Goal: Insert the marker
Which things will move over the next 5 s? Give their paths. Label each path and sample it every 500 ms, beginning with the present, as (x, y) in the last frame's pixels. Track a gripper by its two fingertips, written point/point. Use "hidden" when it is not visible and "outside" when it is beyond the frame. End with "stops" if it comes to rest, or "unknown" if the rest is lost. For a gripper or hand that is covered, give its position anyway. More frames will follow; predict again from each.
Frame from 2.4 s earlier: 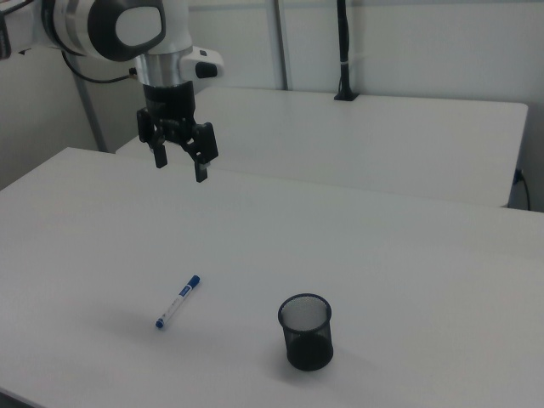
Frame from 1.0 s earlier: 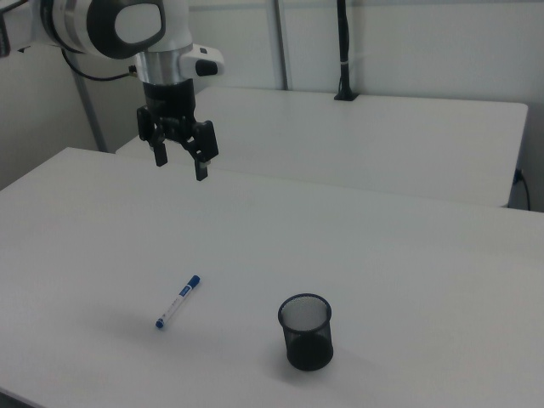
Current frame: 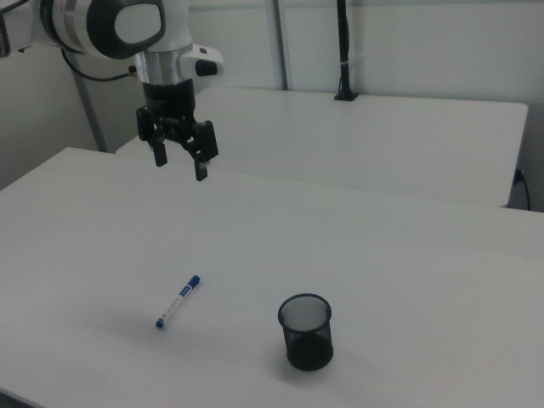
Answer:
blue and white marker: (178, 302) (178, 302) (178, 302) (178, 302) (178, 302) (177, 301) (180, 290) (203, 256) (249, 263) (291, 271) (303, 279)
gripper: (202, 179)/(165, 166) (207, 196)/(169, 185) (203, 231)/(166, 221) (195, 261)/(165, 254) (201, 282)/(178, 277) (194, 288)/(185, 286) (195, 280)/(189, 279) (219, 227)/(213, 225) (261, 212)/(254, 210) (318, 251)/(310, 249) (345, 273)/(338, 270)

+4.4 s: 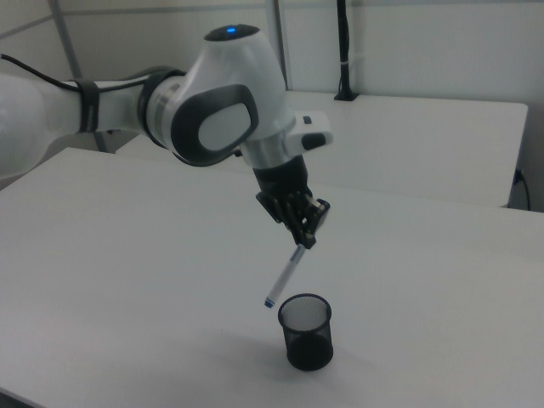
blue and white marker: (289, 269) (301, 278) (314, 286) (317, 286) (313, 277) (318, 275) (319, 276) (316, 285) (312, 300) (309, 314) (309, 314)
gripper: (311, 245)/(304, 243) (344, 273)/(337, 270) (346, 273)/(338, 270) (344, 271)/(337, 268) (337, 252)/(330, 249) (345, 250)/(337, 247) (341, 259)/(333, 256) (338, 262)/(330, 259) (333, 273)/(325, 270) (345, 274)/(317, 260) (313, 240)/(275, 220)

